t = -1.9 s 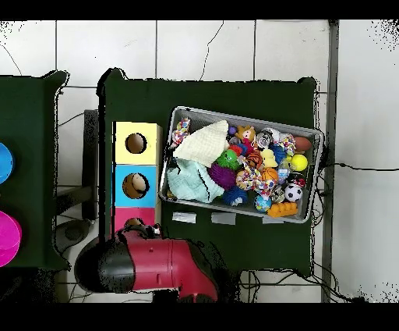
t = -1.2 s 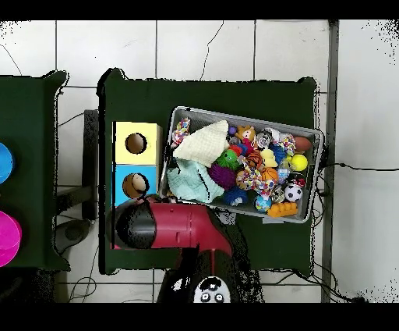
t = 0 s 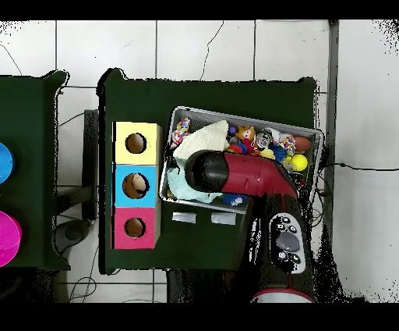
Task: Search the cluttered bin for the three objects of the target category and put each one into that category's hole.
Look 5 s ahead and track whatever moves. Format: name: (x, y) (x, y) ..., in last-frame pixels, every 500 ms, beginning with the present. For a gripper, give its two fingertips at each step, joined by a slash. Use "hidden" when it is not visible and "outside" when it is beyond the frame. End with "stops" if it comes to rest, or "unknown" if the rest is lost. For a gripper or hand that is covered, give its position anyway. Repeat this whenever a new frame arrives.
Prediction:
robot gripper: (199, 167)/(223, 168) (208, 156)/(232, 157) (216, 148)/(240, 149) (224, 142)/(247, 144) (232, 139)/(254, 141) (236, 139)/(257, 140) (236, 138)/(257, 139) (237, 135)/(256, 137) (239, 134)/(253, 135) (240, 134)/(250, 136) (233, 137)/(244, 139)

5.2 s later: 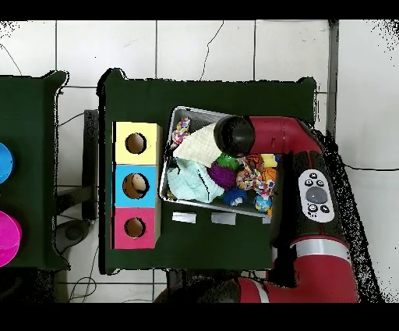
robot gripper: (231, 139)/(241, 140) (225, 140)/(236, 141) (214, 143)/(226, 145) (199, 150)/(211, 152) (185, 161)/(195, 162) (176, 175)/(182, 176) (170, 186)/(174, 187) (167, 188)/(178, 189) (164, 185)/(186, 186) (164, 181)/(188, 182) (165, 177)/(190, 178)

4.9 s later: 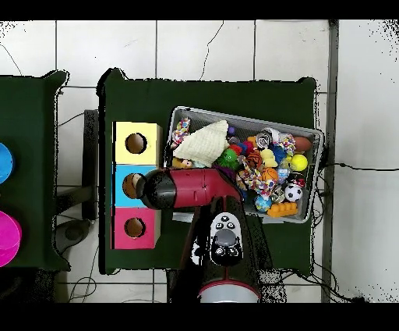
robot gripper: (165, 178)/(190, 179) (166, 174)/(190, 175) (169, 170)/(192, 171) (172, 169)/(196, 170) (169, 169)/(192, 170) (167, 170)/(189, 171) (169, 169)/(191, 171) (173, 168)/(192, 169) (177, 167)/(187, 169) (171, 167)/(182, 168) (168, 166)/(179, 167)

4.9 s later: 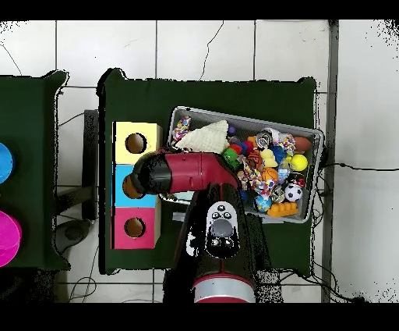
small orange plush lion: hidden hidden hidden hidden hidden (151, 224) (145, 233) (140, 235) (137, 235) (135, 234) (133, 231)
robot gripper: (168, 166)/(179, 167) (168, 165)/(180, 167) (165, 170)/(178, 171) (159, 183)/(172, 184) (151, 202)/(164, 203) (144, 223)/(156, 224) (138, 234)/(150, 235) (133, 237)/(145, 239) (129, 238)/(142, 239) (127, 236)/(140, 237) (125, 234)/(138, 235)

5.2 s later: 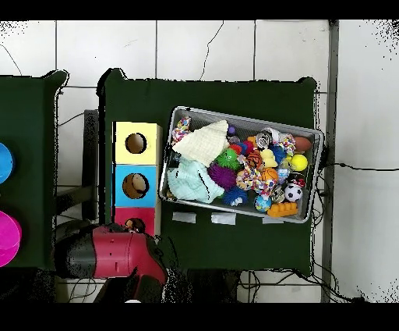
robot gripper: (124, 233)/(137, 234) (124, 231)/(137, 232) (127, 227)/(139, 229) (126, 228)/(138, 229) (123, 230)/(135, 231) (120, 230)/(133, 232) (118, 230)/(131, 232) (118, 230)/(131, 232) (116, 228)/(136, 231) (113, 222)/(138, 226) (112, 215)/(136, 220)

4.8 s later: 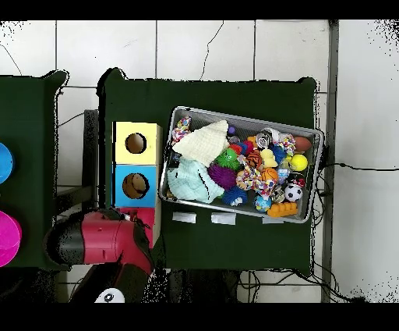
robot gripper: (113, 218)/(137, 222) (110, 212)/(135, 217) (110, 215)/(134, 220) (112, 232)/(137, 236) (117, 247)/(141, 252) (117, 255)/(141, 260) (115, 257)/(138, 261) (115, 254)/(131, 258) (120, 254)/(125, 255) (119, 254)/(123, 255) (119, 251)/(122, 252)

